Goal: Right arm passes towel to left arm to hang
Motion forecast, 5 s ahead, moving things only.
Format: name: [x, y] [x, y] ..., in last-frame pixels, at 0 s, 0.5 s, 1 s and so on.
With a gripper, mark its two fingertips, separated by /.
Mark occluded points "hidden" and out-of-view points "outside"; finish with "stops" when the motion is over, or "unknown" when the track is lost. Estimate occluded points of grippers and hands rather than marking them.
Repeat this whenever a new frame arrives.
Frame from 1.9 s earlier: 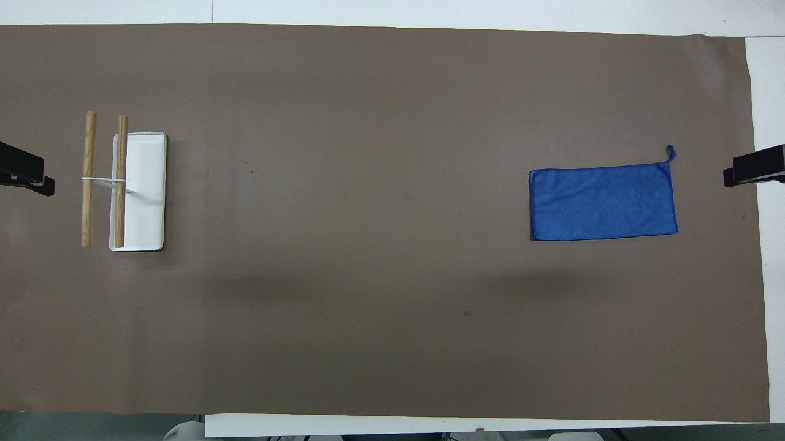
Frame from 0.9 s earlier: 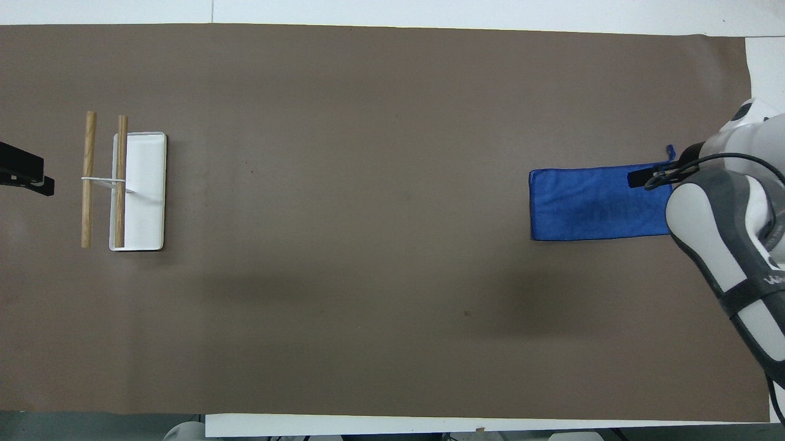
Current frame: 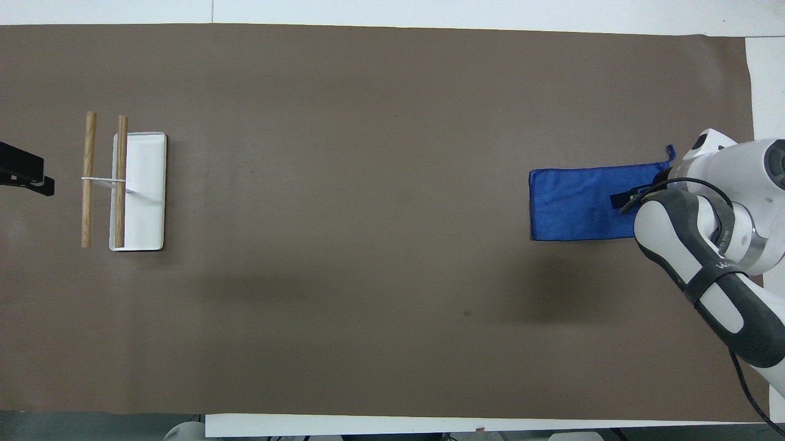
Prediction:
blue towel: [602, 202] [602, 202] [602, 202] [581, 202] [553, 202] [411, 183] [319, 185] [261, 172] [254, 170] stops
robot's left gripper: [46, 188]/outside [46, 188]/outside [46, 188]/outside [46, 188]/outside [46, 188]/outside [46, 187]/outside [97, 147]/[60, 199] [155, 134]/[151, 194] [197, 132]/[202, 191] [233, 134]/[241, 191] [238, 149]/[245, 185]
robot's right gripper: [651, 188]/[612, 198] [646, 192]/[610, 201] [636, 194]/[616, 198] [620, 193]/[617, 194] [564, 188]/[561, 188] [429, 172]/[427, 169] [335, 164]/[334, 160] [284, 157]/[283, 153] stops

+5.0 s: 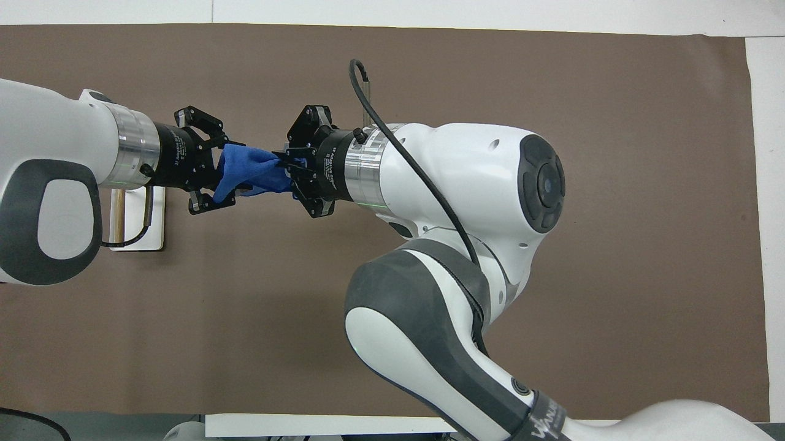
blue towel: [254, 172] [251, 170] [256, 168] [245, 165] [208, 160] [166, 155] [126, 149] [97, 132] [81, 134] [91, 147] [91, 159]
robot's left gripper: [238, 147]/[245, 187] [240, 165]/[241, 167] [241, 165]/[241, 167] [227, 153]/[227, 154] [187, 136]/[187, 137] [148, 132]/[148, 133] [89, 121]/[88, 122] [46, 93]/[46, 94] [13, 95]/[12, 96] [27, 128]/[26, 129] [17, 156]/[17, 157]
robot's right gripper: [278, 158]/[278, 154] [278, 159]/[277, 154] [278, 163]/[277, 151] [312, 190]/[286, 140] [457, 160]/[415, 139] [635, 172]/[583, 170] [743, 181]/[679, 176] [763, 181]/[700, 179] stops

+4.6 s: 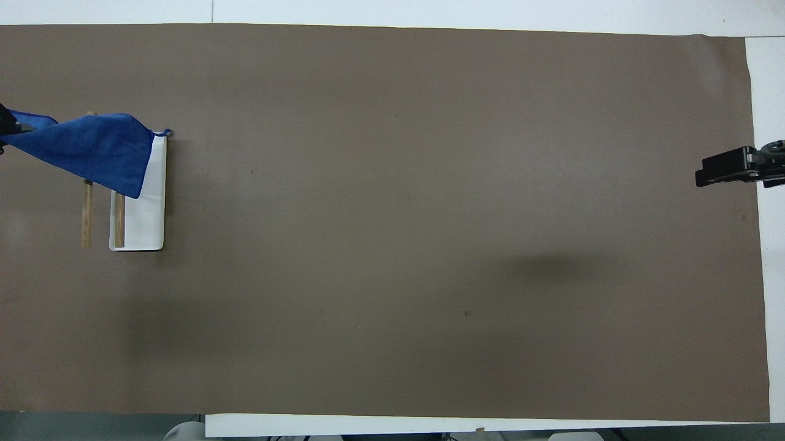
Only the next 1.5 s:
blue towel: [92, 148] [91, 160] [114, 164] [115, 164]
robot's left gripper: [28, 132]/[27, 133] [17, 157]/[16, 158] [16, 151]/outside [9, 140]/outside

